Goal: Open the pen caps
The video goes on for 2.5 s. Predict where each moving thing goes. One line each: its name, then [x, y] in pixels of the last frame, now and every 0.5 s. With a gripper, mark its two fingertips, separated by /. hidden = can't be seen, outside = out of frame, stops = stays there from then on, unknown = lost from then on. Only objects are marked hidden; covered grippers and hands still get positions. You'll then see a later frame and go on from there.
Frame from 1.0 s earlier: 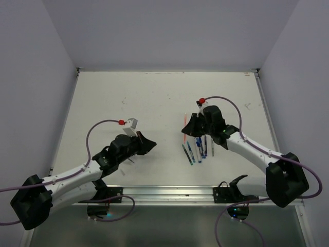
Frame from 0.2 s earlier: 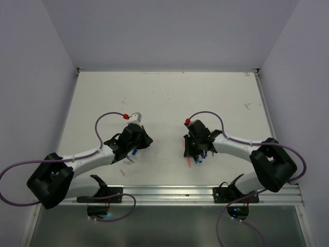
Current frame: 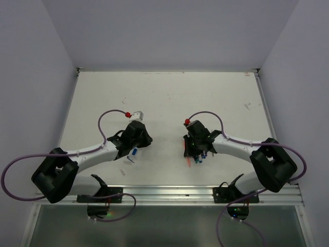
robot's left gripper: [151, 139]/[151, 139] [144, 143]/[144, 143] [142, 144]/[142, 144] stops
robot's right gripper: [185, 155]/[187, 155] [182, 152]/[191, 150] [163, 141]/[169, 140] [152, 140]/[157, 139] [145, 140]/[150, 141] [144, 141]/[148, 142]

